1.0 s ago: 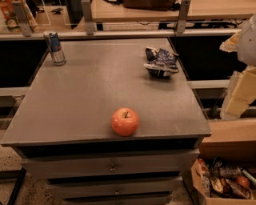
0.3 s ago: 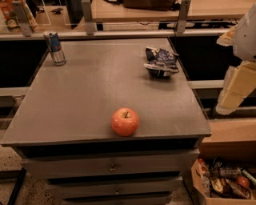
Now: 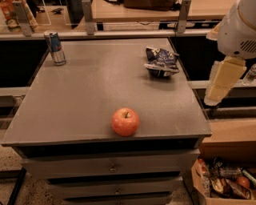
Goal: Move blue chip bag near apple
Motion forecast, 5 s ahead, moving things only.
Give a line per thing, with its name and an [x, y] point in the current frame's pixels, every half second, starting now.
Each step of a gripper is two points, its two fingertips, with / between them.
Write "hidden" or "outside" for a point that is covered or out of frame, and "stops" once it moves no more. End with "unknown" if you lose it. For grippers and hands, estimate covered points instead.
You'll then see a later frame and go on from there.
blue chip bag: [162, 62] [162, 62] [162, 62] [162, 62] [162, 62] [162, 63] [164, 64] [168, 65] [172, 66] [170, 68] [162, 74]
robot gripper: [210, 103]/[208, 37] [194, 95]/[191, 35] [178, 90]/[176, 38] [166, 87]/[165, 40] [160, 86]/[160, 43] [160, 80]/[161, 50] [163, 74]/[163, 60] [169, 71]/[168, 63] [175, 68]/[173, 62] [176, 72]/[173, 64] [171, 78]/[168, 68]

